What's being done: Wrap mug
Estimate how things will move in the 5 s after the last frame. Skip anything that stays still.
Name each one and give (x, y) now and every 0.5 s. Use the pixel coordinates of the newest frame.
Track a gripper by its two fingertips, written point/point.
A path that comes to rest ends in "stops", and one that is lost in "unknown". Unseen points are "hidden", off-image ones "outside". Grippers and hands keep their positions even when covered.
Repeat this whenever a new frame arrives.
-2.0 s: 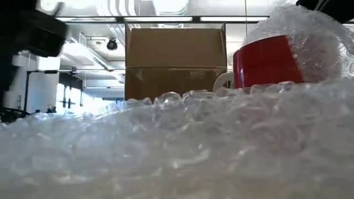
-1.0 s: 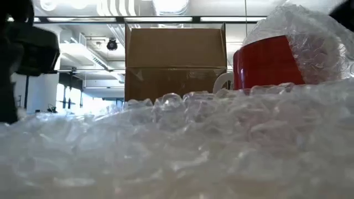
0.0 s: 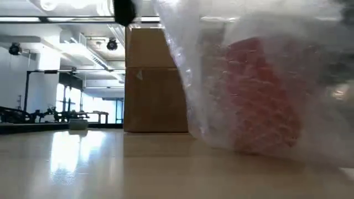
red mug: (273, 95) (267, 97) (262, 99) (260, 99) (260, 99) (262, 98) (261, 95) (261, 94) (263, 95) (268, 94) (269, 94)
bubble wrap sheet: (268, 75) (265, 78) (262, 82) (257, 83) (253, 83) (258, 82) (272, 76) (277, 78) (279, 78) (282, 78) (282, 78)
left gripper: (174, 0)/(169, 0) (203, 6)/(196, 5) (232, 12)/(224, 9) (231, 17)/(221, 14) (209, 15)/(199, 12) (200, 3)/(188, 2) (233, 0)/(220, 0) (244, 29)/(237, 15) (246, 35)/(240, 19) (237, 7)/(230, 4) (253, 15)/(247, 4)
right gripper: (324, 77)/(332, 88) (317, 94)/(325, 103) (310, 110)/(318, 117) (310, 117)/(318, 124) (310, 119)/(318, 124) (307, 120)/(316, 125) (325, 126)/(333, 129) (341, 114)/(349, 119) (343, 111)/(351, 116) (347, 106)/(353, 112) (348, 105)/(353, 111)

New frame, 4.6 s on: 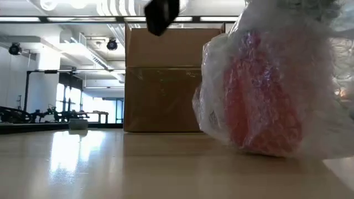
red mug: (269, 94) (269, 94) (274, 94) (277, 94) (279, 94) (282, 93) (285, 93) (286, 93) (291, 95) (297, 96) (300, 96)
bubble wrap sheet: (282, 78) (282, 78) (283, 78) (286, 79) (288, 78) (290, 77) (291, 76) (292, 76) (294, 78) (297, 82) (299, 84)
left gripper: (235, 0)/(227, 0) (257, 19)/(252, 6) (257, 36)/(252, 17) (258, 36)/(252, 17) (259, 33)/(252, 18) (258, 28)/(253, 20) (253, 30)/(249, 27) (250, 34)/(246, 31) (248, 29)/(243, 26) (240, 11)/(233, 10) (250, 9)/(243, 8)
right gripper: (348, 105)/(353, 111) (348, 105)/(353, 111) outside (304, 8)/(326, 8) (293, 8)/(314, 10) (275, 8)/(293, 12) (249, 11)/(267, 14) (261, 2)/(278, 2) (256, 10)/(275, 11) (276, 21)/(297, 23) (285, 25)/(308, 28)

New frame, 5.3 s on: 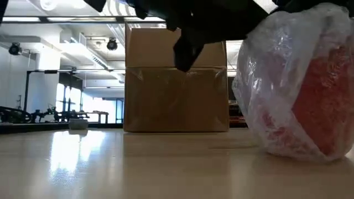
red mug: (300, 96) (306, 95) (306, 93) (306, 92) (306, 91) (306, 91) (306, 91) (308, 91) (313, 91) (316, 90) (318, 90)
bubble wrap sheet: (299, 84) (304, 83) (304, 84) (304, 85) (304, 82) (305, 79) (305, 79) (306, 80) (310, 82) (312, 80) (312, 79)
left gripper: (272, 23)/(267, 19) (282, 36)/(275, 30) (273, 21)/(268, 17) (264, 6)/(260, 3) (270, 4)/(265, 0) (279, 7)/(274, 1) (272, 32)/(267, 28) stops
right gripper: (282, 22)/(304, 25) (279, 25)/(301, 25) (286, 30)/(308, 30) (292, 35)/(314, 35) (296, 36)/(318, 36) (299, 36)/(321, 36) (313, 36)/(335, 33) (315, 36)/(335, 33) (315, 36)/(335, 33) (321, 34)/(341, 31) (324, 29)/(343, 26)

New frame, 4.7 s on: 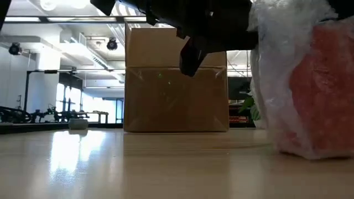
red mug: (318, 90) (318, 90) (316, 89) (319, 89) (320, 88) (323, 89) (328, 90) (333, 92) (340, 92) (334, 92) (327, 92)
bubble wrap sheet: (313, 79) (311, 79) (309, 81) (311, 82) (314, 81) (319, 81) (324, 84) (327, 88) (335, 88) (329, 87) (322, 85)
left gripper: (274, 34)/(268, 30) (272, 33)/(267, 29) (270, 35)/(265, 31) (260, 36)/(256, 28) (269, 29)/(260, 39) (283, 25)/(271, 43) (289, 35)/(282, 39) (287, 52)/(281, 47) (289, 44)/(283, 47) (290, 38)/(281, 49) (291, 26)/(274, 48)
right gripper: (324, 33)/(343, 30) (324, 26)/(343, 23) (317, 32)/(336, 29) (315, 33)/(335, 30) (318, 33)/(338, 30) (321, 34)/(340, 32) (316, 40)/(334, 36) (304, 50)/(318, 44) (304, 47)/(318, 41) (316, 47)/(332, 43) (321, 45)/(338, 42)

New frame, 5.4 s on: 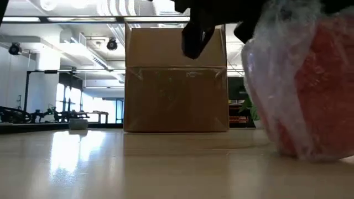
bubble wrap sheet: (306, 81) (302, 80) (299, 79) (297, 78) (295, 78) (293, 78) (292, 78) (297, 76) (298, 77) (299, 78) (296, 73)
left gripper: (288, 3)/(257, 39) (277, 6)/(254, 30) (269, 11)/(251, 27) (265, 14)/(248, 30) (264, 14)/(247, 30) (242, 12)/(229, 20) (208, 14)/(202, 3) (243, 37)/(238, 14) (243, 42)/(239, 17) (243, 47)/(240, 20) (237, 47)/(234, 20)
right gripper: (313, 36)/(329, 33) (309, 36)/(326, 33) (307, 36)/(324, 33) (307, 36)/(324, 33) (307, 35)/(324, 33) (305, 33)/(321, 30) (303, 30)/(317, 27) (307, 28)/(323, 25) (305, 30)/(320, 27) (303, 32)/(317, 29) (301, 33)/(315, 30)

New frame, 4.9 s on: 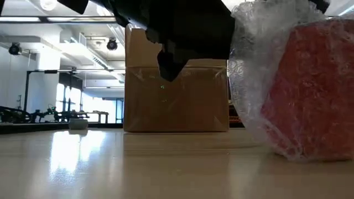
red mug: (313, 88) hidden hidden hidden hidden (178, 45) hidden hidden hidden hidden hidden
bubble wrap sheet: (300, 79) (277, 49) (254, 19) (222, 1) (186, 17) (175, 42) hidden hidden hidden hidden hidden
open cardboard box: (176, 80) (176, 80) (176, 80) (176, 80) (176, 80) (173, 81) (168, 83) (174, 78) (183, 72) (185, 75) (186, 77)
left gripper: (243, 51)/(241, 22) (210, 31)/(207, 14) (177, 12)/(173, 5) (145, 1)/(139, 0) (126, 12)/(122, 8) (127, 23)/(125, 19) (128, 21)/(126, 17) (128, 21)/(126, 17) (134, 30)/(129, 25) (150, 54)/(135, 44) (159, 68)/(138, 55)
right gripper: (301, 33)/(315, 30) outside outside outside outside (182, 59)/(190, 59) (175, 81)/(188, 81) (176, 69)/(194, 70) (183, 47)/(199, 50) outside outside

